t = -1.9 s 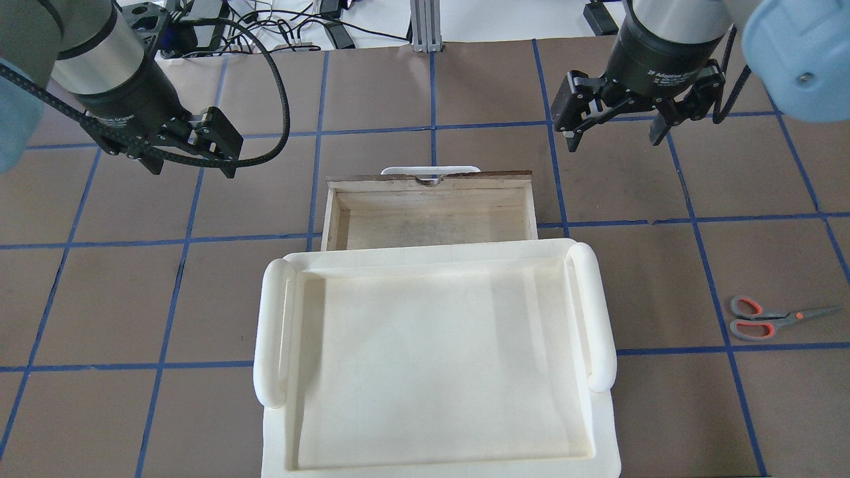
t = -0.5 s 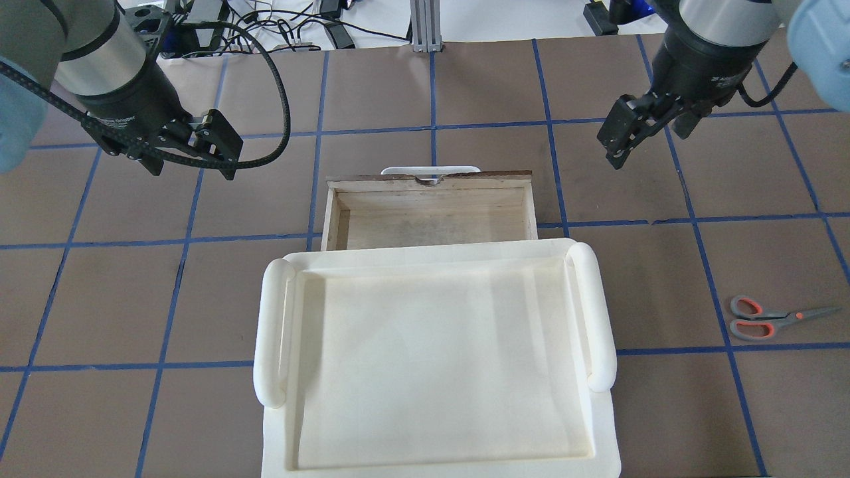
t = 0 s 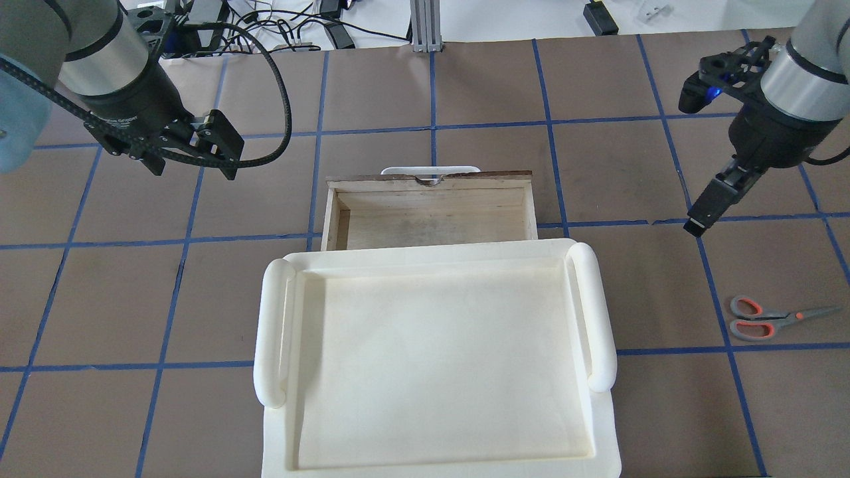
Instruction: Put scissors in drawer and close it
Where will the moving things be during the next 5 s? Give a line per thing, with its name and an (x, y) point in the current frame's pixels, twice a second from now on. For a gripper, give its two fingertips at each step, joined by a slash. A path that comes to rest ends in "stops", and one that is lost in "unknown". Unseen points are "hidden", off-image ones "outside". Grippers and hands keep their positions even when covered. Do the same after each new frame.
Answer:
robot's right gripper: (697, 228)/(738, 192) (789, 289)/(807, 250) (837, 344)/(837, 295) (840, 362)/(834, 309) (829, 359)/(821, 307) (820, 361)/(810, 308) (818, 359)/(805, 308) (820, 354)/(806, 305) (808, 348)/(793, 301) (809, 344)/(794, 302) (808, 340)/(795, 305)

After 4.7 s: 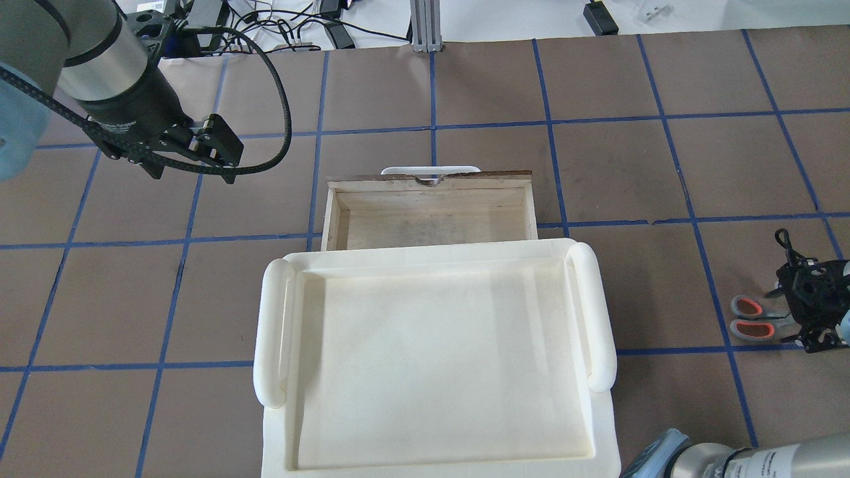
orange and grey scissors: (777, 317) (777, 316) (778, 313) (790, 291) (808, 232) (787, 177) (700, 162) (613, 148) (511, 177) (430, 196) (422, 209)
robot's right gripper: (809, 344)/(794, 302) (807, 339)/(796, 306) (806, 333)/(799, 312) (820, 310)/(814, 293) (841, 252)/(833, 234) (835, 179)/(825, 161) (757, 148)/(748, 130) (635, 157)/(629, 139) (529, 190)/(524, 172) (454, 207)/(450, 190) (431, 226)/(427, 210)

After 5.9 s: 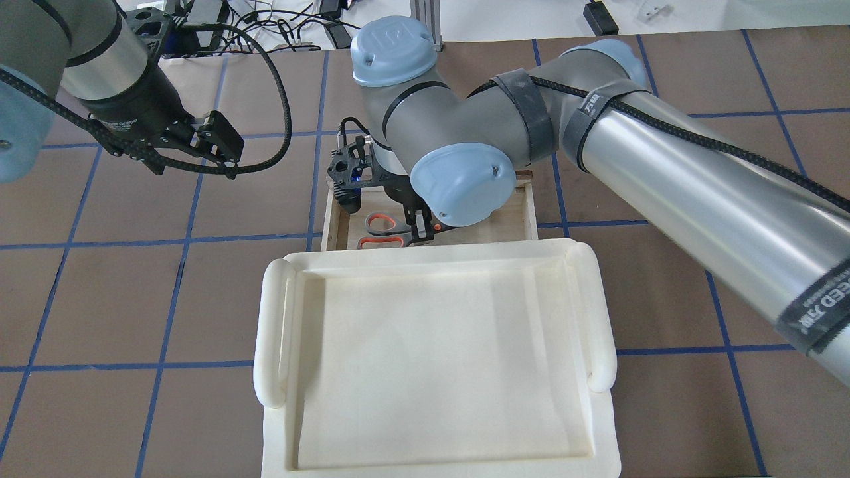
robot's left gripper: (166, 169)/(232, 173) (166, 169)/(233, 173) (164, 170)/(231, 173) (164, 169)/(230, 172) (163, 170)/(229, 173) (157, 168)/(223, 169) (160, 163)/(224, 162) (197, 134)/(259, 130) (272, 124)/(329, 123) (328, 140)/(379, 138) (356, 159)/(405, 157)
robot's right gripper: (433, 241)/(431, 226) (434, 246)/(432, 230) (433, 257)/(429, 215) (439, 238)/(440, 189) (501, 191)/(521, 140) (548, 176)/(595, 130) (546, 163)/(617, 142) (550, 137)/(625, 126) (584, 114)/(662, 110) (590, 135)/(670, 138) (589, 101)/(669, 105)

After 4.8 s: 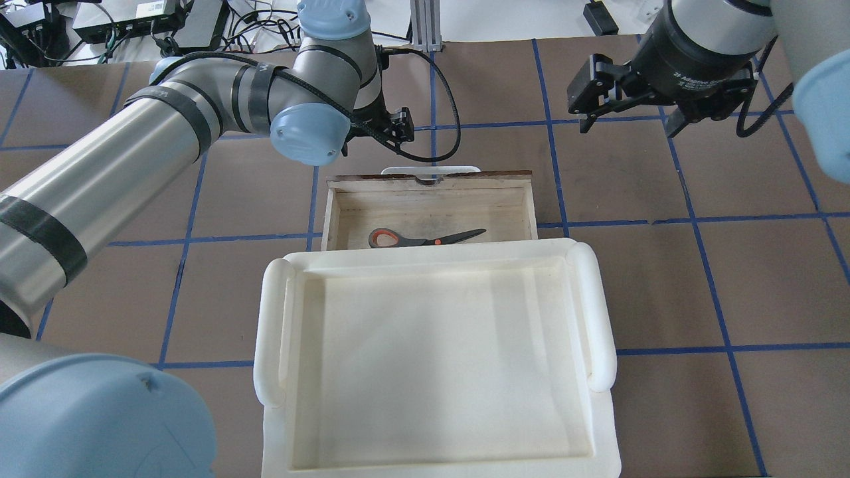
wooden drawer with white handle: (430, 220) (430, 220) (430, 221) (429, 224) (429, 229) (427, 236) (426, 240) (426, 240) (426, 241) (426, 248) (425, 258)
robot's left gripper: (347, 151)/(396, 149) (363, 169)/(411, 167) (365, 177)/(413, 173) (362, 177)/(412, 173) (362, 183)/(412, 177) (359, 189)/(410, 184) (358, 191)/(409, 185) (362, 194)/(412, 184) (364, 202)/(414, 191) (365, 211)/(416, 200) (364, 227)/(415, 216)
robot's right gripper: (589, 126)/(670, 130) (588, 78)/(668, 82) (586, 90)/(664, 95) (585, 99)/(664, 104) stops

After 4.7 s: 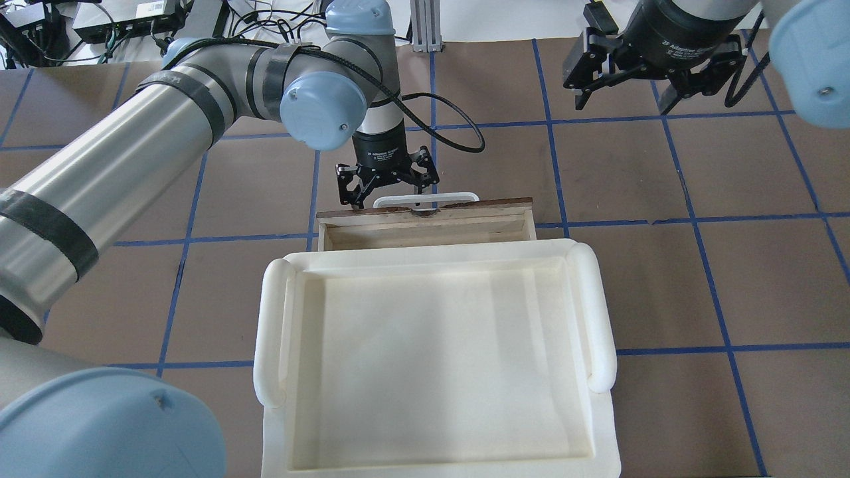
wooden drawer with white handle: (426, 251) (425, 261) (425, 266) (425, 266) (425, 266) (425, 275) (426, 285) (426, 295) hidden hidden hidden
robot's left gripper: (365, 216)/(416, 205) (363, 231)/(414, 219) (361, 235)/(412, 223) (359, 229)/(409, 216) (361, 236)/(411, 223) (362, 243)/(413, 229) (365, 252)/(416, 239) (362, 267)/(414, 254) (363, 275)/(415, 261) (363, 281)/(415, 268) (363, 282)/(415, 268)

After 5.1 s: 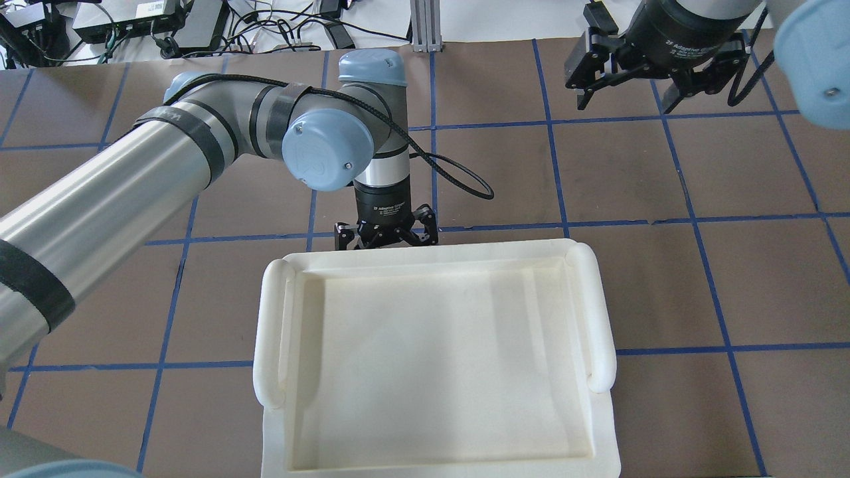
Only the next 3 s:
robot's left gripper: (363, 281)/(415, 268) (359, 253)/(412, 238) (334, 194)/(389, 179) (265, 134)/(324, 127) (192, 110)/(256, 108) (146, 115)/(213, 114) (147, 121)/(214, 121)
robot's right gripper: (587, 104)/(666, 107) (589, 107)/(667, 110) (593, 108)/(673, 110) (594, 115)/(675, 117) (594, 122)/(676, 124) (593, 131)/(675, 133) (593, 135)/(674, 135)

